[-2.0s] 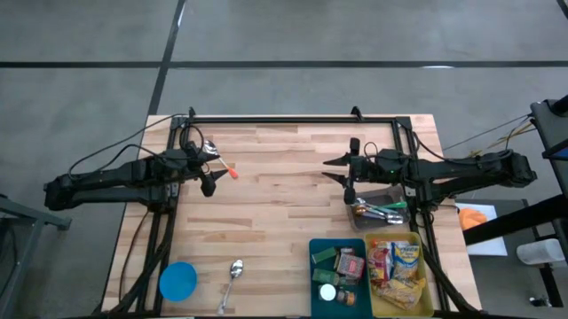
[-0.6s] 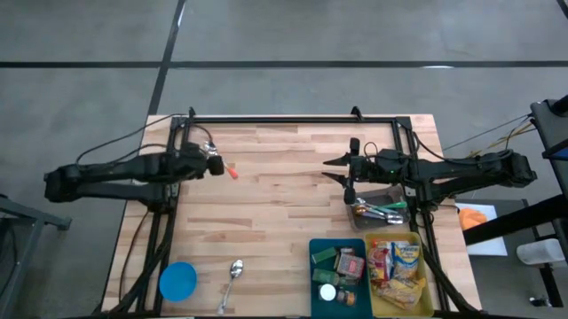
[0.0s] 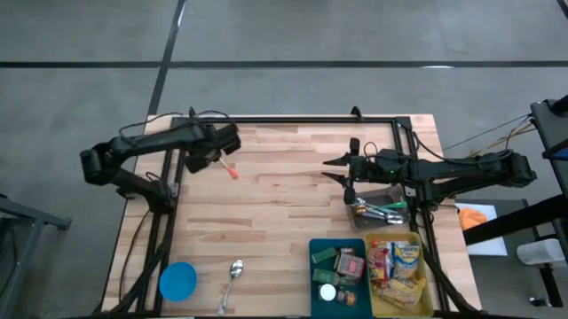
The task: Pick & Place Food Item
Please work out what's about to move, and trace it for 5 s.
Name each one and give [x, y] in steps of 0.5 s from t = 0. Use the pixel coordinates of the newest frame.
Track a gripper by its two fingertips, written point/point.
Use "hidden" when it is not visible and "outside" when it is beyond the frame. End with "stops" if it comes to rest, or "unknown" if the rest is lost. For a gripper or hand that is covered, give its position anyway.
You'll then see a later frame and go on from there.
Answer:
orange-handled spoon: [221, 159] [221, 159] [221, 159] [221, 159] [221, 161] [227, 164] [250, 170] [280, 175] [304, 190] [311, 198] [314, 203]
robot's left gripper: [210, 160]/[225, 152] [209, 167]/[222, 157] [210, 165]/[222, 156] [214, 160]/[221, 155] [218, 159]/[218, 159] [225, 162]/[225, 161] [247, 165]/[247, 165] [276, 168]/[276, 168] [304, 187]/[304, 187] [318, 196]/[318, 196] [320, 203]/[320, 203]

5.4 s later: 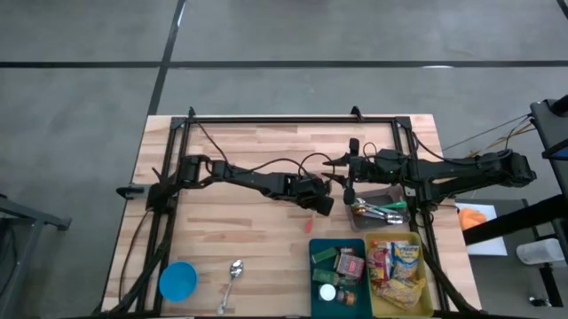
robot's left gripper: [319, 203]/[319, 203] [318, 203]/[319, 203] [315, 201]/[322, 204] [316, 198]/[324, 203] [306, 183]/[311, 187] [278, 169]/[284, 173] [250, 172]/[252, 179] [232, 177]/[233, 185] [230, 176]/[230, 184] [231, 178]/[232, 186] [232, 180]/[233, 188]

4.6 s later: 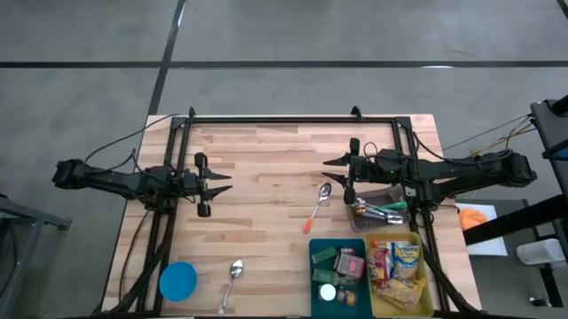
robot's right gripper: [321, 173]/[322, 164] [321, 173]/[322, 164] [321, 173]/[322, 164] [321, 173]/[322, 164] [324, 184]/[324, 176] [324, 199]/[320, 192] [319, 208]/[314, 203] [321, 209]/[316, 204] [321, 209]/[317, 203] [320, 207]/[320, 206] [318, 203]/[318, 203]

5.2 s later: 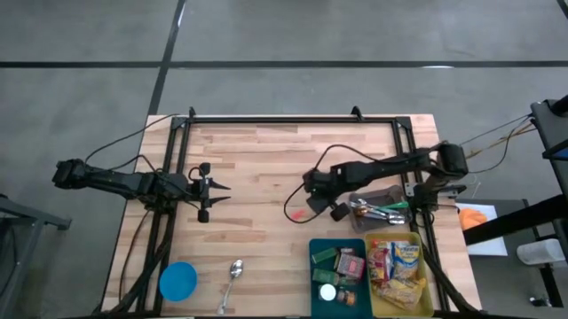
orange-handled spoon: [319, 202] [331, 200] [360, 197] [379, 201] stops
robot's right gripper: [316, 202]/[316, 201] [329, 200]/[329, 199] [362, 199]/[362, 198] [385, 199]/[384, 199] [383, 202]/[383, 201] [383, 203]/[383, 202] [382, 207]/[380, 200] [379, 207]/[377, 199] [351, 205]/[350, 197] [311, 202]/[309, 193] [307, 194]/[305, 185]

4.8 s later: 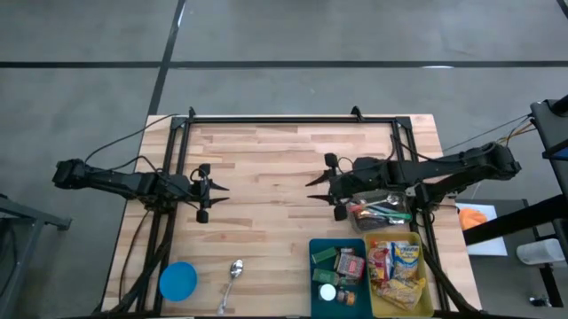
robot's left gripper: [229, 191]/[229, 198] [229, 191]/[229, 198] [229, 191]/[229, 198] [229, 191]/[229, 198] [230, 189]/[230, 197] [231, 192]/[231, 199] [231, 191]/[233, 193] [222, 222]/[227, 223] [223, 264]/[230, 267] [225, 279]/[232, 280] [228, 278]/[235, 279]

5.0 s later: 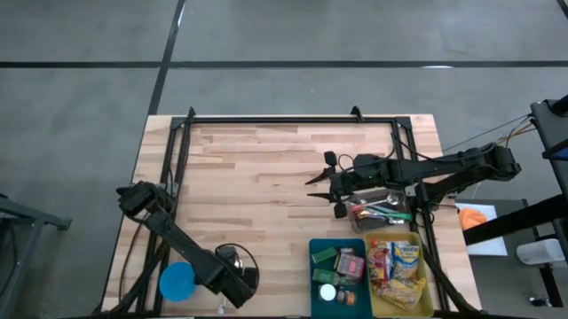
silver spoon: [231, 286] [230, 283] [231, 283] [232, 283] [246, 250] [275, 225] [299, 207] [304, 194] [310, 188] [318, 193] [317, 196]
robot's left gripper: [228, 278]/[235, 279] [229, 275]/[236, 276] [234, 275]/[235, 275] [235, 274]/[236, 274] [248, 244]/[249, 245] [274, 207]/[275, 207] [304, 201]/[304, 201] [308, 197]/[308, 197] [307, 180]/[307, 180] [318, 189]/[319, 189] [314, 192]/[314, 192]

